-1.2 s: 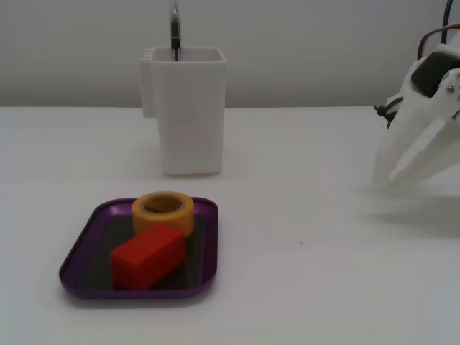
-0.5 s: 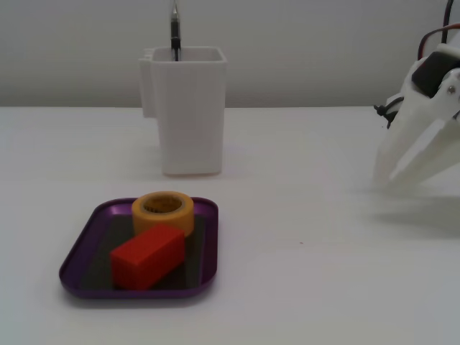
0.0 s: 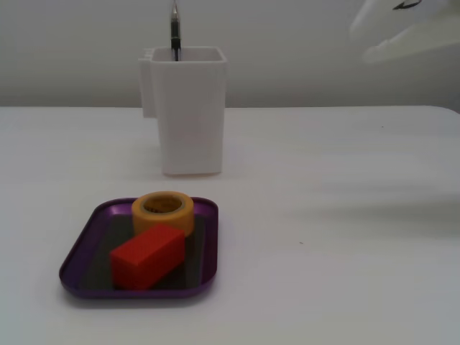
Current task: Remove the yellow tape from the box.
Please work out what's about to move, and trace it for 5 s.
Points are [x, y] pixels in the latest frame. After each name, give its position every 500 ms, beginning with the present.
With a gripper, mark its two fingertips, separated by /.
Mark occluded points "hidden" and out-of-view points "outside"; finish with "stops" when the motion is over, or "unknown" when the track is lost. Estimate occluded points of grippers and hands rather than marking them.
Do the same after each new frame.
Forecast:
yellow tape roll: [163, 214] [163, 214] [163, 214] [162, 214] [157, 213] [153, 194] [168, 160] [242, 170] [286, 186] [283, 203] [280, 206]
white robot gripper: [353, 40]/[365, 59] [274, 111]/[301, 121] [195, 181]/[238, 184] [161, 211]/[206, 212] [161, 208]/[194, 210] [168, 187]/[187, 189] [185, 153]/[204, 157] [259, 162]/[276, 166] [303, 177]/[318, 180] [295, 148]/[319, 156] [305, 107]/[340, 125]

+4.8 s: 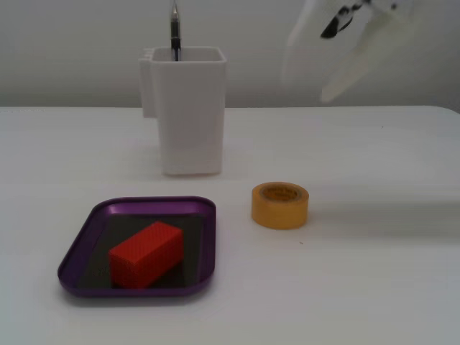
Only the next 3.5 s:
white robot gripper: [285, 85]/[323, 99] [333, 141]/[365, 163] [355, 161]/[370, 177] [360, 164]/[367, 176] stops

